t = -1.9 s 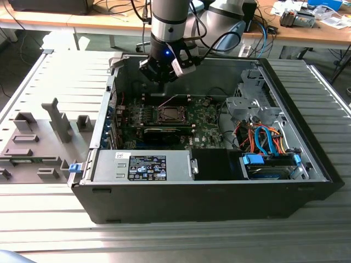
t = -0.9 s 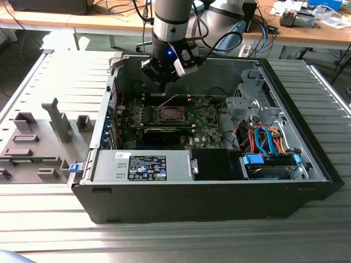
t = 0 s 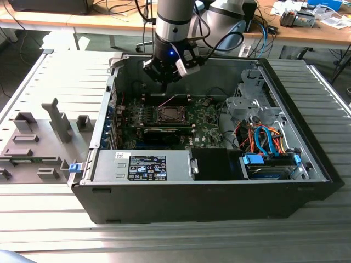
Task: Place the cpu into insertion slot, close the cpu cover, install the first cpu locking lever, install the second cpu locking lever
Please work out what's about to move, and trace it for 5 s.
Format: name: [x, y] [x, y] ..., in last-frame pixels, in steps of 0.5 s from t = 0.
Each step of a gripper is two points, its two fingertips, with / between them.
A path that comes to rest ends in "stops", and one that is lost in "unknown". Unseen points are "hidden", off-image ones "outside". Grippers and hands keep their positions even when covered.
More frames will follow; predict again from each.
gripper: [164, 91]/[164, 91] [165, 91]/[164, 91] [165, 91]/[165, 91] [167, 91]/[167, 91] [168, 91]/[168, 91] [169, 91]/[169, 91] [171, 91]/[170, 91] [172, 91]/[172, 91] [174, 91]/[173, 91] stops

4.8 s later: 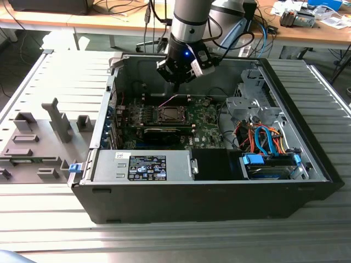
gripper: [176, 91]/[176, 91] [177, 91]/[177, 91] [178, 91]/[178, 91] [179, 91]/[179, 91] [181, 91]/[180, 91] [183, 91]/[183, 91] [183, 91]/[182, 91] [180, 90]/[180, 90] [175, 92]/[175, 92] [172, 92]/[172, 92] [171, 92]/[171, 92]

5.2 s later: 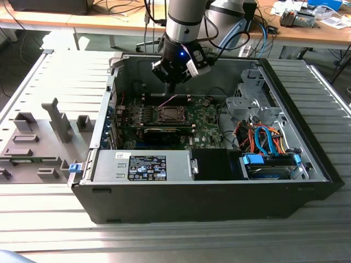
gripper: [171, 92]/[171, 92] [171, 92]/[171, 92] [170, 92]/[170, 92] [167, 92]/[167, 92] [167, 94]/[166, 94] [166, 95]/[166, 95] stops

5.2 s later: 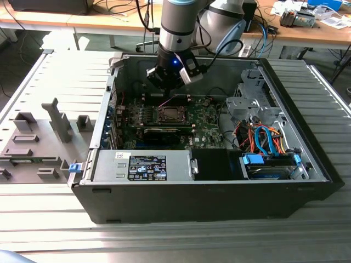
gripper: [166, 97]/[166, 97] [166, 98]/[166, 98] [166, 98]/[166, 98] [166, 98]/[166, 98] [166, 99]/[166, 99] [166, 99]/[166, 99] [166, 99]/[166, 99] [166, 99]/[166, 99] [167, 102]/[167, 102] [171, 105]/[171, 105] [172, 106]/[172, 106]

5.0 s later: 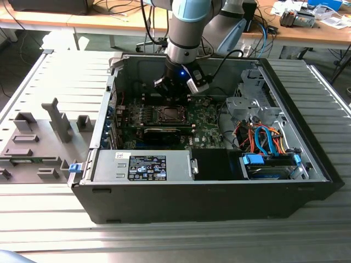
gripper: [172, 106]/[172, 106] [172, 106]/[172, 106] [172, 107]/[172, 107] [175, 107]/[174, 107] [177, 107]/[177, 107] [179, 107]/[179, 107] [179, 107]/[179, 107] [180, 104]/[179, 104] [174, 104]/[174, 104] [170, 104]/[169, 104] [167, 103]/[167, 103]

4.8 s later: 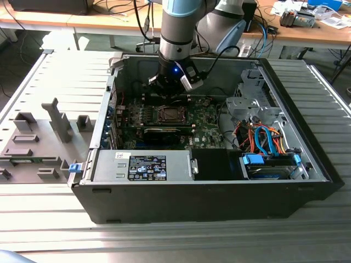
gripper: [167, 103]/[167, 103] [167, 102]/[167, 102] [167, 102]/[167, 102] [168, 102]/[168, 102] [171, 103]/[170, 103] [172, 103]/[172, 103] [175, 104]/[174, 104] [177, 105]/[176, 105] stops

